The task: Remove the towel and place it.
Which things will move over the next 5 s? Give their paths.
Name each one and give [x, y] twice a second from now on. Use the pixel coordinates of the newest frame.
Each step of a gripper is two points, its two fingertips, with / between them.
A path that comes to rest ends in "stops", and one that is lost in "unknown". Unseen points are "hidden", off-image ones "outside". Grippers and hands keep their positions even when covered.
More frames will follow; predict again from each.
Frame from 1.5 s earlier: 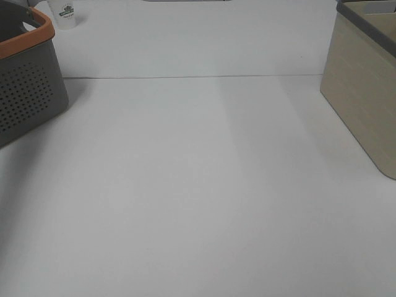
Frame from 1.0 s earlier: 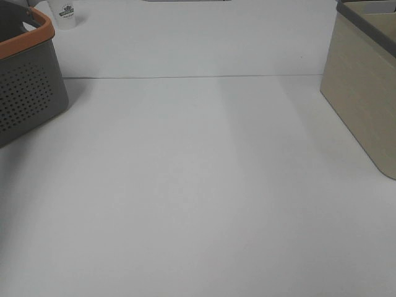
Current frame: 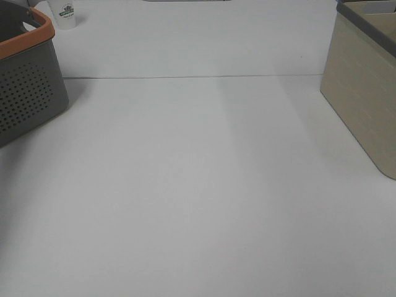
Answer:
dark grey towel: hidden hidden hidden hidden hidden [22, 9] [105, 17] [165, 50] [188, 91] [178, 96] [176, 91]
right gripper: outside outside outside outside outside outside outside outside outside [339, 146]/[339, 139] [238, 126]/[245, 117]

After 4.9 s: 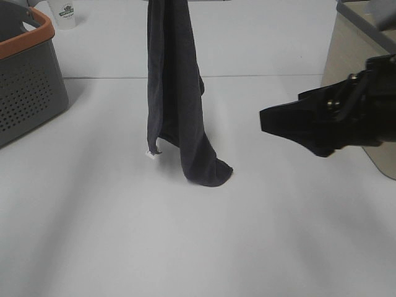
dark grey towel: [179, 94] [168, 81] [162, 74] [156, 67] [152, 64] [152, 71] [152, 79] [152, 84] [152, 84] [151, 82] [151, 78]
right gripper: [261, 123]/[261, 117] [174, 132]/[199, 116] [161, 124]/[187, 107] [154, 114]/[179, 97] [150, 109]/[175, 93] [158, 118]/[181, 102] [165, 128]/[187, 111] [165, 136]/[187, 119] [157, 141]/[175, 127] [169, 136]/[175, 131] [189, 116]/[192, 113]

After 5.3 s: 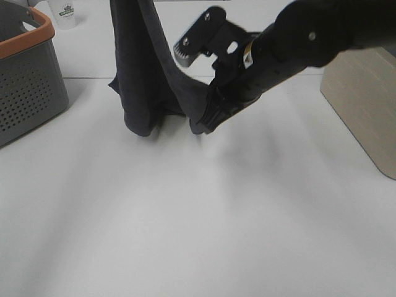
dark grey towel: [152, 74] [156, 63] [173, 64] [183, 52] [193, 40] [199, 110] [197, 125] [195, 140] [197, 148] stops
left gripper: outside outside outside outside outside [124, 87]/[123, 83] [121, 129]/[120, 125] [129, 145]/[128, 140] [113, 125]/[111, 120] [85, 49]/[83, 45] outside
right gripper: [207, 99]/[209, 96] [254, 21]/[256, 17] outside outside outside [278, 100]/[281, 97] [275, 154]/[278, 151] [272, 174]/[275, 169] [279, 151]/[296, 139] [278, 73]/[298, 53] outside

